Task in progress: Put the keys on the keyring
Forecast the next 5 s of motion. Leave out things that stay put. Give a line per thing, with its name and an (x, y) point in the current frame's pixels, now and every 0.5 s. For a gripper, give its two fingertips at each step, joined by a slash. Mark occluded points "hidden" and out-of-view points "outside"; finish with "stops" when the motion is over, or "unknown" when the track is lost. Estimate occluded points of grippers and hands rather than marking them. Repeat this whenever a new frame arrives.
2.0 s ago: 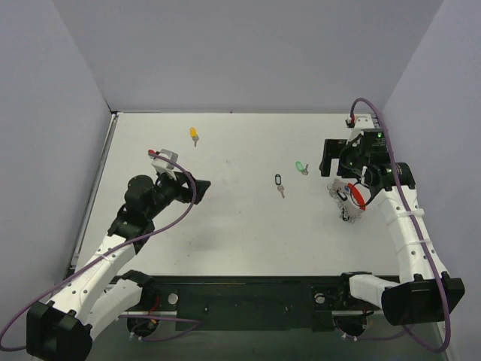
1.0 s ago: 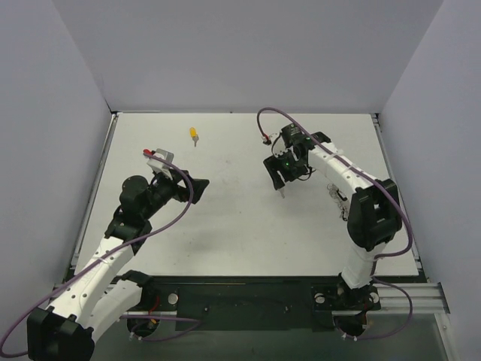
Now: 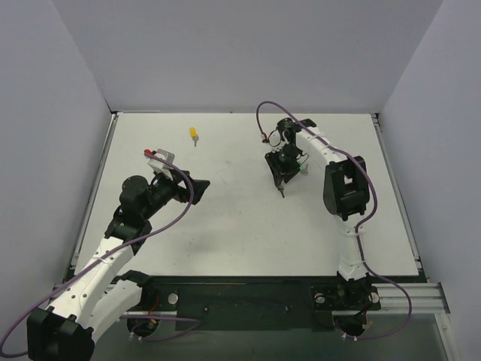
key with black tag: (280, 185) (280, 185) (280, 185) (279, 186) (279, 187) (280, 196) (288, 227) (294, 244) stops
robot's left gripper: (188, 172)/(208, 181) (189, 173)/(208, 181) (189, 173)/(208, 181) (189, 173)/(208, 181) (190, 173)/(209, 182) (220, 184)/(232, 201) (264, 215)/(269, 228) (280, 232)/(282, 239) (285, 238)/(287, 245) (290, 238)/(292, 244) (293, 240)/(295, 245)
robot's right gripper: (278, 186)/(285, 183) (279, 187)/(285, 185) (279, 187)/(284, 186) (280, 187)/(283, 186) (280, 188)/(281, 188) (287, 194)/(288, 193) (295, 224)/(295, 222) (297, 239)/(296, 237) stops

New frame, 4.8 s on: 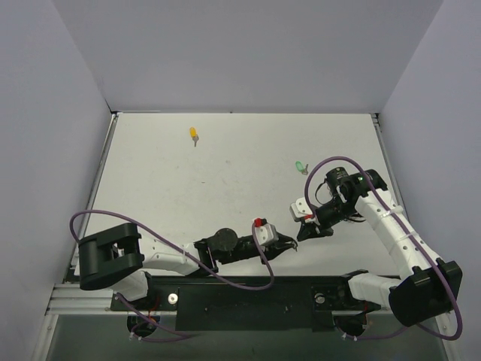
key with black tag: (295, 245) (295, 245) (295, 244) (293, 243) (290, 242) (287, 241) stops
robot's left gripper: (292, 239)/(294, 244) (295, 239)/(296, 242) (296, 239)/(296, 239) (287, 240)/(287, 240) (288, 240)/(288, 240) (288, 236)/(288, 236) (287, 237)/(287, 237) (278, 230)/(281, 236) (274, 227)/(278, 233) (280, 229)/(282, 235) (283, 232)/(284, 234)
robot's right gripper: (298, 240)/(297, 238) (298, 240)/(297, 238) (298, 240)/(297, 237) (299, 244)/(295, 232) (293, 241)/(290, 231) (290, 239)/(289, 235) (290, 239)/(289, 237) (289, 238)/(288, 236) stops

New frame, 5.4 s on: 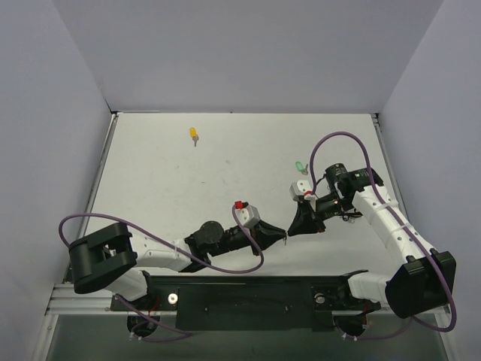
key with black tag: (285, 238) (285, 240) (282, 241) (283, 241) (283, 241) (283, 240) (284, 240) (284, 240) (285, 242) (286, 247) (287, 250)
robot's left gripper: (285, 232)/(286, 234) (285, 233)/(285, 233) (282, 235)/(282, 235) (283, 236)/(283, 236) (284, 235)/(284, 235) (284, 234)/(284, 234) (277, 228)/(280, 235) (273, 225)/(277, 233) (280, 233)/(283, 241) (282, 235)/(284, 241) (283, 241)/(284, 247)
robot's right gripper: (288, 234)/(288, 232) (290, 238)/(288, 231) (290, 240)/(287, 230) (287, 239)/(285, 231) (286, 237)/(285, 234) (285, 237)/(284, 234) (285, 237)/(285, 235) (287, 236)/(286, 234) (287, 238)/(286, 236) (289, 242)/(288, 240) (290, 247)/(289, 245)

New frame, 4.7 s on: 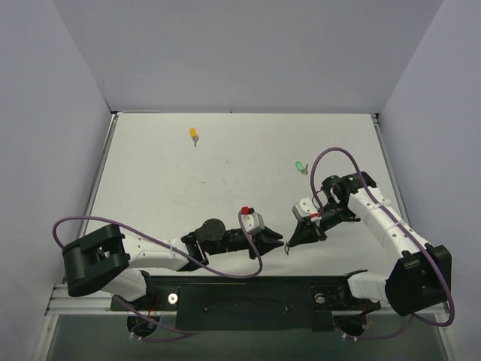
key with black tag: (287, 249) (288, 250) (288, 251) (288, 251) (291, 252) (312, 240) (318, 233) (324, 225) (325, 219) (317, 216) (313, 216)
robot's left gripper: (282, 237)/(284, 243) (284, 245)/(285, 250) (286, 250)/(287, 254) (285, 244)/(286, 248) (282, 241)/(283, 246) (248, 206)/(258, 220) (217, 197)/(232, 215) stops
robot's right gripper: (289, 245)/(288, 243) (290, 247)/(289, 245) (290, 248)/(289, 245) (290, 248)/(289, 245) (294, 249)/(292, 246) (316, 238)/(316, 236) (342, 241)/(343, 239) (339, 227)/(340, 226) (324, 212)/(325, 211) (317, 211)/(318, 210) (312, 211)/(313, 209)

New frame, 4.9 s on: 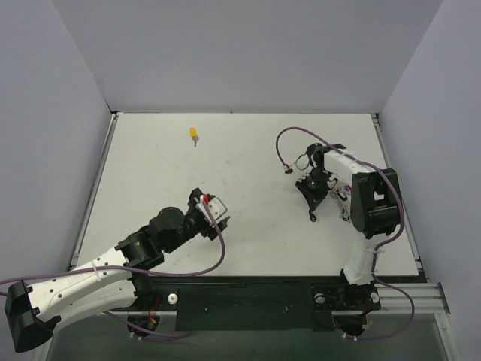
robot's left gripper: (214, 196)/(229, 216) (214, 196)/(229, 216) (214, 196)/(229, 215) (202, 190)/(221, 207) (196, 186)/(216, 201) stops
robot's right gripper: (312, 210)/(314, 209) (312, 210)/(313, 209) (314, 206)/(319, 202) (342, 188)/(354, 183) (344, 203)/(356, 199) (336, 200)/(345, 198) (335, 200)/(342, 198) (338, 203)/(343, 200) (344, 201)/(358, 197) (353, 224)/(363, 222) (351, 224)/(360, 221)

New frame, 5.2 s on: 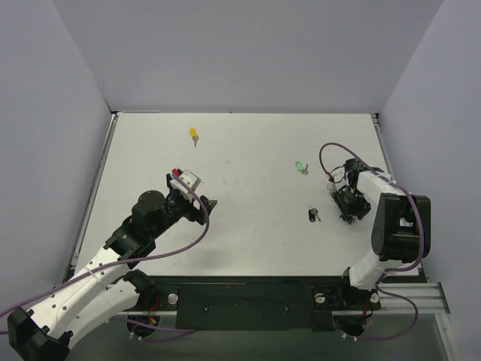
robot's right gripper: (351, 223)/(359, 219) (354, 221)/(361, 218) (356, 220)/(361, 217) (355, 219)/(359, 217) (353, 218)/(358, 215) (354, 220)/(358, 216) (354, 219)/(357, 217) stops

